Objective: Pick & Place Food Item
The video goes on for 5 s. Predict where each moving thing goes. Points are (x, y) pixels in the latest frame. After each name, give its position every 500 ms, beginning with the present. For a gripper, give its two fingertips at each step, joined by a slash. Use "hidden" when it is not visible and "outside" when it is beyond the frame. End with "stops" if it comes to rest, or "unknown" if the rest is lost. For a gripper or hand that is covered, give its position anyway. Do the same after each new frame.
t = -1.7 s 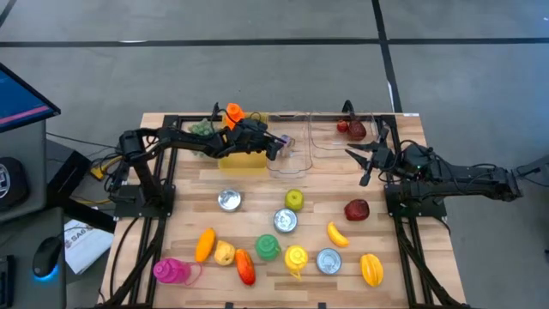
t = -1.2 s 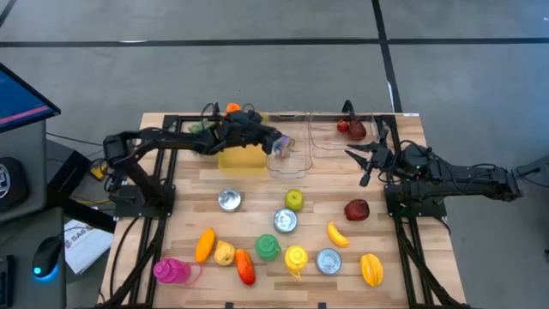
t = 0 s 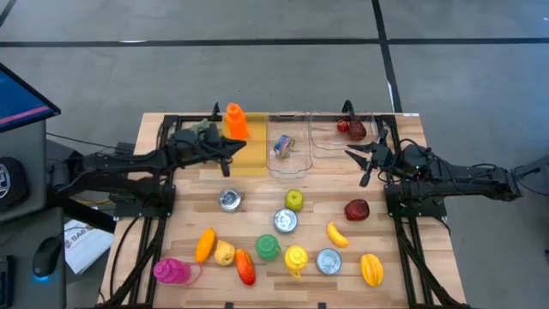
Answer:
robot's left gripper: (247, 143)/(247, 143) (235, 147)/(235, 148) (235, 149)/(235, 149) (235, 149)/(235, 149) (235, 148)/(235, 149) (233, 142)/(233, 142) (231, 137)/(231, 137) stops
robot's right gripper: (345, 150)/(347, 146) (343, 151)/(344, 147) (341, 144)/(343, 139) (339, 140)/(342, 135) (345, 128)/(348, 124) (361, 106)/(365, 103) (358, 100)/(362, 98) (358, 98)/(362, 95) (358, 97)/(362, 94) (332, 117)/(335, 113) (312, 126)/(313, 123)

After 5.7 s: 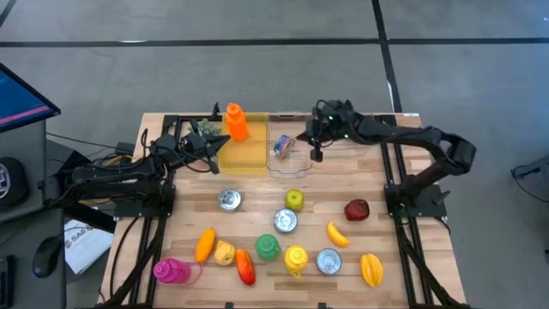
robot's right gripper: (295, 138)/(295, 138) (289, 147)/(289, 147) (287, 149)/(287, 149) (286, 150)/(286, 150) (286, 151)/(286, 151) (285, 148)/(285, 148) (283, 146)/(283, 146) (281, 139)/(281, 139) (279, 138)/(279, 138) (282, 141)/(282, 141) (281, 144)/(281, 144)

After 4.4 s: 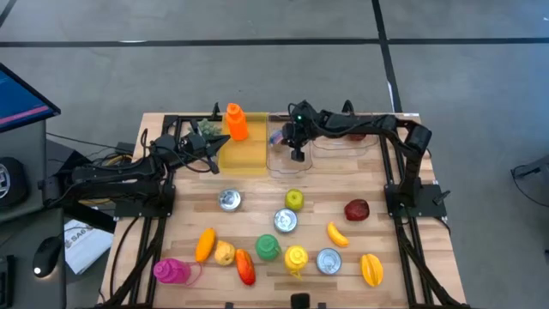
small can with blue and purple label: (279, 139) (279, 139) (279, 140) (279, 141) (278, 145) (276, 152) stops
robot's right gripper: (281, 143)/(281, 143) (282, 142)/(282, 142) (277, 141)/(277, 141) (283, 131)/(283, 131) (285, 134)/(285, 134) (289, 145)/(289, 145) (277, 139)/(277, 139) (273, 149)/(273, 149) stops

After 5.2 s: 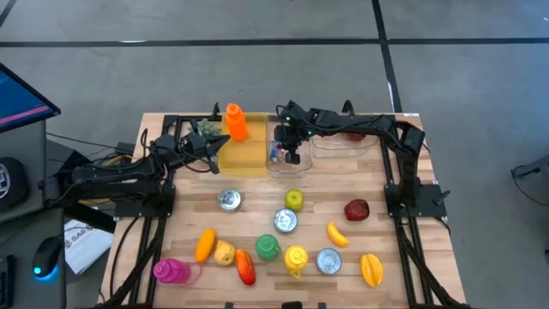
small can with blue and purple label: (277, 152) (278, 153) (284, 151) (285, 150) (285, 150) (285, 148) (286, 146) (296, 147) (301, 146) stops
robot's right gripper: (278, 148)/(278, 148) (280, 148)/(280, 148) (287, 148)/(287, 148) (287, 145)/(287, 145) (280, 142)/(280, 142) (271, 146)/(271, 146) (277, 142)/(277, 142) (279, 152)/(279, 152) (276, 140)/(276, 140) (299, 137)/(299, 137) (323, 123)/(323, 123)

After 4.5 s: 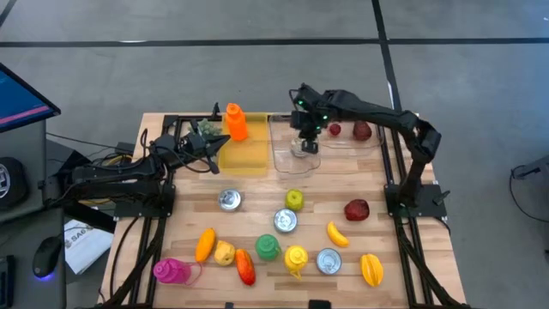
robot's right gripper: (299, 137)/(299, 137) (323, 123)/(323, 123) (319, 131)/(319, 131) (310, 133)/(310, 133) (315, 124)/(315, 124) (327, 116)/(327, 116) (329, 125)/(329, 125) (333, 128)/(333, 128) (331, 133)/(331, 133) (330, 136)/(330, 136) (329, 140)/(329, 140)

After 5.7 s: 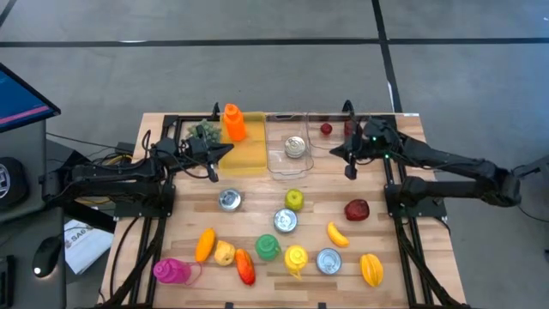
robot's right gripper: (329, 152)/(329, 152) (338, 160)/(338, 160) (341, 163)/(341, 163) (343, 164)/(343, 164) (344, 165)/(344, 165) (352, 164)/(352, 164) (355, 175)/(355, 169) (359, 192)/(359, 173) (366, 205)/(362, 184) (360, 211)/(356, 190) (358, 210)/(355, 189)

